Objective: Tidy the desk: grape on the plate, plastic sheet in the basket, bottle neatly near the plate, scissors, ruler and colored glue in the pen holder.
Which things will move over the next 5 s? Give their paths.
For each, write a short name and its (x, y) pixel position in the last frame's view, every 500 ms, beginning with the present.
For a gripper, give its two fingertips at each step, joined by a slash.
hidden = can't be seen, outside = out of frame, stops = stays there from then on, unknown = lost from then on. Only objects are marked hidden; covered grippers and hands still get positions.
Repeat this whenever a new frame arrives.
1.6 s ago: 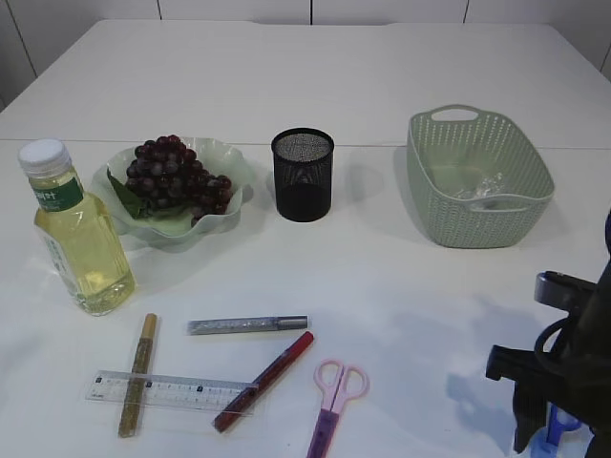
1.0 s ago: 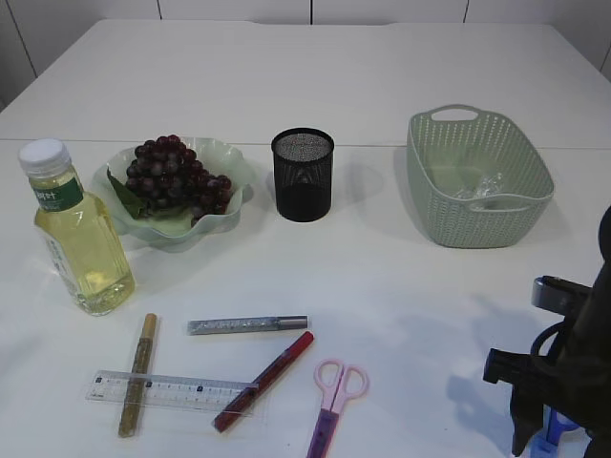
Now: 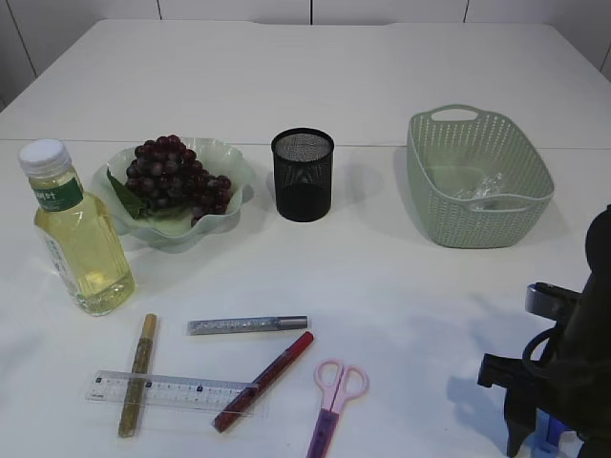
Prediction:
robot's right gripper: outside (510, 456)/outside (509, 454)/outside (509, 454)/outside (516, 454)/outside (521, 453)/outside (524, 453)/outside (526, 454)/outside (527, 454)/outside (525, 449)/(554, 456) (529, 450)/(557, 456)

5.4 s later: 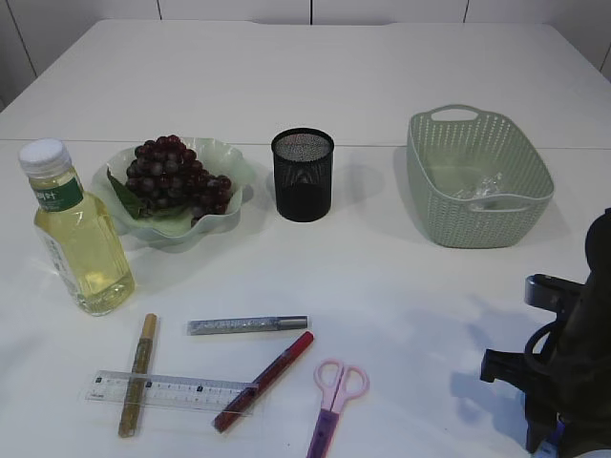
blue scissors: (548, 441) (547, 440) (542, 448) (495, 418) (455, 337) (454, 248) (407, 173) (359, 97) (337, 84) (323, 86) (308, 87)
robot's right gripper: (529, 450)/(557, 456) (531, 450)/(554, 456) outside/(556, 456) (491, 435)/(507, 429) (444, 353)/(459, 348) (441, 259)/(456, 253) (413, 130)/(428, 125) (341, 98)/(355, 93) (312, 74)/(325, 69) (297, 88)/(310, 83) (295, 94)/(308, 90)

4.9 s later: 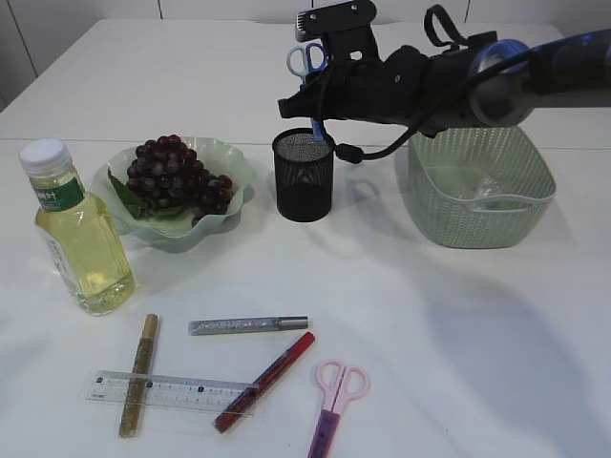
blue scissors: (311, 88) (301, 89) (299, 97) (297, 125) (301, 165) stops
robot's right gripper: (297, 96)/(310, 92) (285, 96)/(298, 92) (282, 108)/(295, 104) (278, 117)/(293, 113) (272, 129)/(291, 124) (260, 123)/(279, 114) (330, 194)/(352, 187) (344, 201)/(370, 197) (327, 201)/(357, 206) (369, 309)/(405, 313) (320, 344)/(358, 351)

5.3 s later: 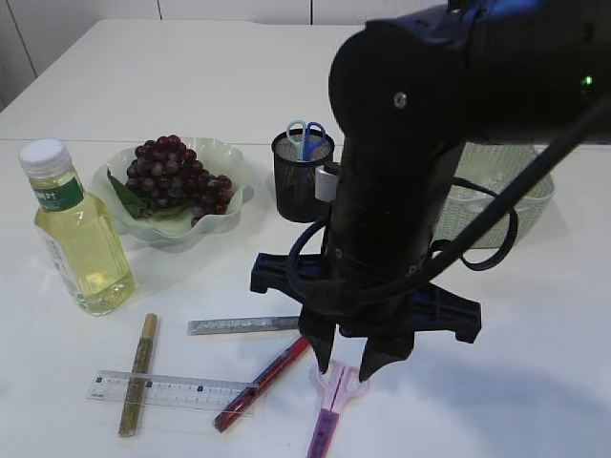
robot's right gripper: (317, 371)/(354, 378) (306, 356)/(340, 363) (303, 406)/(336, 413) (298, 413)/(329, 420) (300, 413)/(332, 419) (301, 425)/(342, 432) (307, 434)/(339, 440) (298, 426)/(329, 432) (303, 429)/(334, 435) (304, 427)/(335, 433) (306, 439)/(337, 444)

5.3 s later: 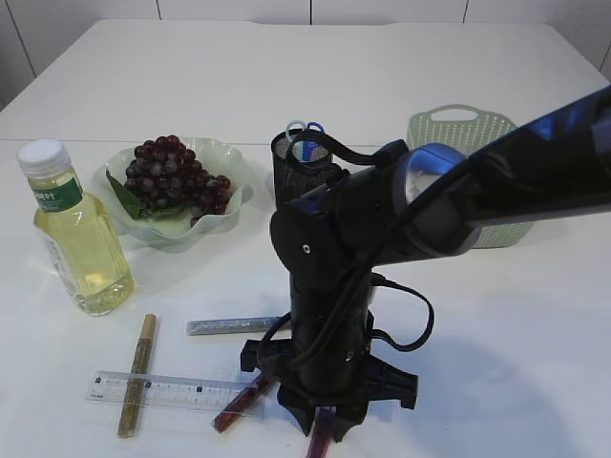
pink scissors: (327, 407) (326, 407) (326, 407) (313, 405) (322, 406) (318, 395) (303, 339) (286, 259) (275, 164) (288, 83) (298, 56)
robot's right gripper: (303, 437)/(334, 443) (306, 438)/(328, 442) (308, 438)/(330, 438) (295, 427)/(317, 423) (304, 436)/(326, 431) (301, 423)/(323, 418) (301, 365)/(323, 358) (279, 286)/(300, 279) (249, 174)/(269, 167) (275, 102)/(294, 96) (278, 64)/(295, 59)

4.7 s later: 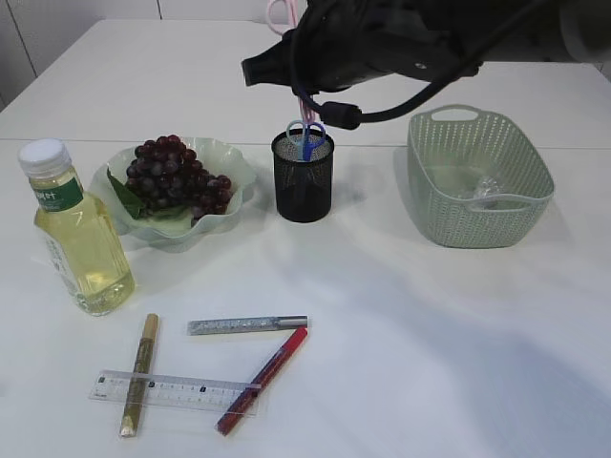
pink scissors: (298, 55) (297, 61) (294, 73) (299, 94) (307, 102) (308, 117) (306, 161) (301, 173) (300, 174) hidden hidden
robot's right gripper: (284, 71)/(302, 66) (270, 65)/(287, 60) (278, 79)/(294, 73) (288, 90)/(304, 85) (291, 104)/(306, 100) (296, 100)/(311, 97) (295, 101)/(312, 97) (292, 102)/(311, 97) (277, 79)/(296, 71) (266, 68)/(277, 47) (298, 98)/(303, 74)

